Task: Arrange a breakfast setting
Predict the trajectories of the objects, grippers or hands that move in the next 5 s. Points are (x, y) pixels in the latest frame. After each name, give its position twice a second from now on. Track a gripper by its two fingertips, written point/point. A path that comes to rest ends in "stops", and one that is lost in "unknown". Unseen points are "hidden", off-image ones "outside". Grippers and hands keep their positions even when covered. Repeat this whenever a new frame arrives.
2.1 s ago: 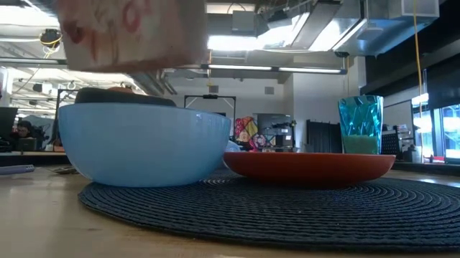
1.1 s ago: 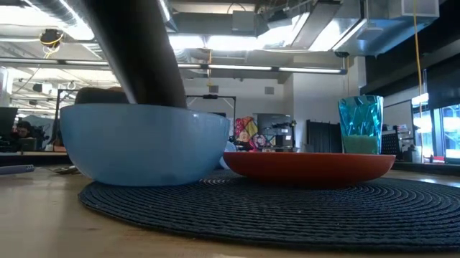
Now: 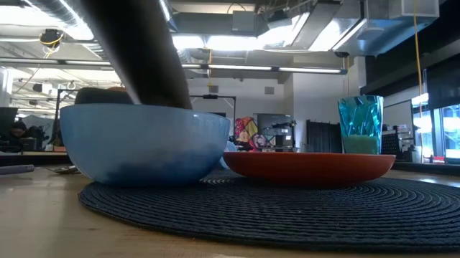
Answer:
pink cereal box: (138, 50) (134, 49) (106, 49) (107, 35) (108, 21) (135, 8) (168, 1) (193, 3) (200, 7) (213, 16) (242, 42)
robot's left gripper: outside outside outside outside outside outside outside outside outside (174, 12)/outside (171, 30)/(177, 22)
robot's right gripper: outside outside outside outside outside outside outside outside outside outside (264, 3)/(264, 3)

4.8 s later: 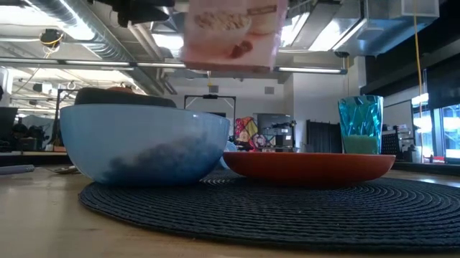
pink cereal box: (234, 23) (255, 72) (252, 107) (249, 117) stops
robot's left gripper: (170, 17)/(175, 5) (175, 54)/(184, 50) (174, 83)/(185, 84) (173, 84)/(183, 86) (173, 85)/(183, 86) (172, 86)/(182, 87) (171, 87)/(182, 88) (182, 91)/(190, 89) (193, 124)/(201, 118) (194, 138)/(201, 132) (198, 137)/(202, 132)
robot's right gripper: outside (269, 44)/(269, 44) (264, 87)/(264, 87) (263, 92)/(263, 92) (264, 91)/(262, 95) (269, 67)/(266, 71) (270, 43)/(268, 48) (267, 20)/(266, 29) outside outside outside

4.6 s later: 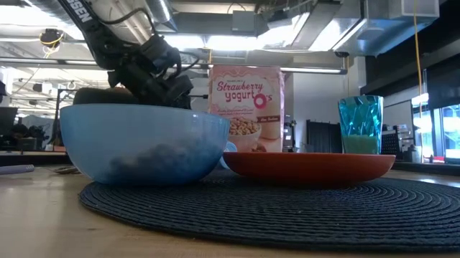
light blue cup: (226, 155) (226, 152) (226, 149) hidden (200, 105) hidden hidden hidden hidden hidden hidden
robot's left gripper: (195, 138)/(202, 131) (199, 137)/(202, 132) (201, 134)/(201, 134) (199, 131)/(199, 131) (185, 94)/(185, 94) (173, 119)/(173, 119) (170, 122)/(170, 122) (174, 122)/(169, 123) (181, 110)/(169, 113) (160, 77)/(155, 77) (102, 101)/(102, 99)
robot's right gripper: outside outside outside outside outside outside outside/(277, 1) outside outside outside outside/(272, 11)

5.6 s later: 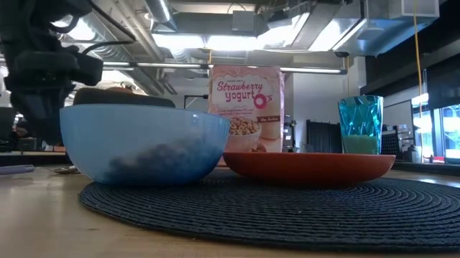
purple-handled utensil: (32, 170) (32, 170) (32, 170) (32, 170) (40, 157) (93, 114) (171, 99) (208, 118) (219, 141) (220, 156) (216, 168)
robot's left gripper: (55, 144)/(59, 142) (31, 171)/(35, 171) (32, 179)/(33, 180) (41, 177)/(42, 178) (62, 164)/(63, 165) (115, 116)/(115, 116) (194, 87)/(194, 87) (218, 125)/(219, 126) (224, 142)/(225, 143) (226, 153)/(227, 153) (232, 142)/(236, 141)

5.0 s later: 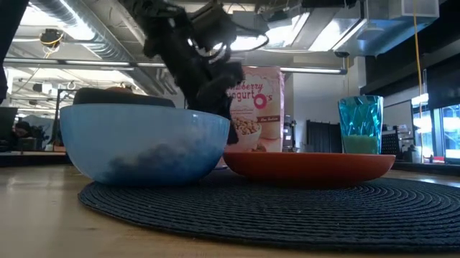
brown bagel: (119, 99) (119, 99) (119, 99) (119, 99) (119, 99) (121, 95) (138, 73) (187, 45) (248, 58) (279, 106) (287, 150)
robot's left gripper: (232, 142)/(236, 141) (221, 95)/(224, 96) (139, 57)/(141, 58) (132, 78)/(135, 78) (120, 89)/(122, 88) (114, 93)/(115, 93) (124, 59)/(125, 58) (175, 30)/(174, 28) (237, 40)/(237, 40) (254, 91)/(252, 94) (260, 89)/(255, 96)
robot's right gripper: outside/(302, 7) (299, 0)/(302, 8) outside/(302, 5) outside/(301, 4) outside/(302, 6) outside/(301, 6) outside/(302, 6) outside/(301, 4) (304, 11)/(312, 15) (308, 13)/(317, 17) (308, 14)/(317, 18)

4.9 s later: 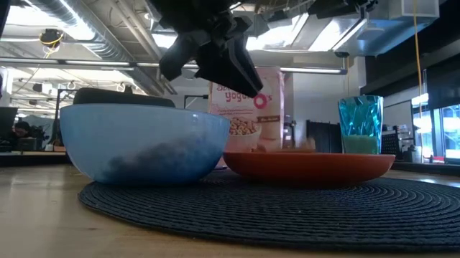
robot's left gripper: (260, 88)/(256, 95) (205, 56)/(201, 57) outside outside outside outside outside outside outside outside outside
robot's right gripper: (308, 14)/(317, 18) (309, 16)/(318, 20) (309, 10)/(318, 14) (298, 5)/(307, 9) (284, 16)/(291, 20) (285, 19)/(292, 24) (285, 20)/(292, 26) (285, 19)/(292, 25) (283, 8)/(290, 17) outside outside

